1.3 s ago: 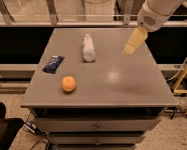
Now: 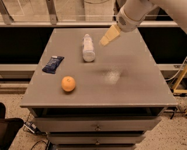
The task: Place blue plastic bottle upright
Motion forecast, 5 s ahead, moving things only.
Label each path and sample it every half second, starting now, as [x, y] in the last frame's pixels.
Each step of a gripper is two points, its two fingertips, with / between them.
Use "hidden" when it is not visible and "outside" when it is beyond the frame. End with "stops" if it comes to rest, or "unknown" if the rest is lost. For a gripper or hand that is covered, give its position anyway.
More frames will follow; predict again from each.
clear plastic bottle with blue label: [89, 48] [89, 48] [89, 48] [89, 48] [89, 48] [89, 48] [89, 48] [91, 47] [93, 46] [92, 46] [92, 45]
robot gripper with yellow fingers: [101, 45]/[129, 25] [97, 43]/[129, 26] [91, 39]/[125, 28] [86, 38]/[119, 28] [81, 40]/[114, 32] [78, 43]/[110, 36] [76, 47]/[109, 40] [82, 49]/[105, 42] [87, 52]/[101, 45] stops

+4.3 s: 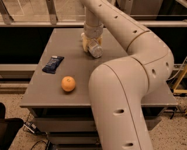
clear plastic bottle with blue label: [92, 46] [92, 45] [92, 43] [94, 36] [98, 21] [103, 15] [105, 13] [100, 15] [97, 18] [94, 21] [91, 25]
robot gripper with yellow fingers: [86, 52]/[100, 45] [86, 51]/[100, 45] [86, 49]/[100, 42] [88, 42]/[101, 35] [92, 28]/[103, 21] [96, 21]/[106, 16] [98, 19]/[107, 15] [93, 22]/[103, 15] [90, 25]/[101, 17] [87, 28]/[98, 20] [84, 32]/[96, 25]

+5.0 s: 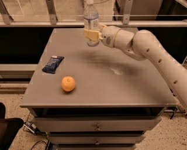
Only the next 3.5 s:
clear plastic bottle with blue label: [91, 25] [90, 29] [90, 34] [91, 36] [92, 39] stops
robot gripper with yellow fingers: [84, 32]/[96, 25] [82, 36]/[94, 29] [82, 41]/[94, 33] [83, 43]/[95, 36] [84, 45]/[96, 39] [84, 45]/[96, 39] [83, 45]/[96, 39] [81, 47]/[96, 40]

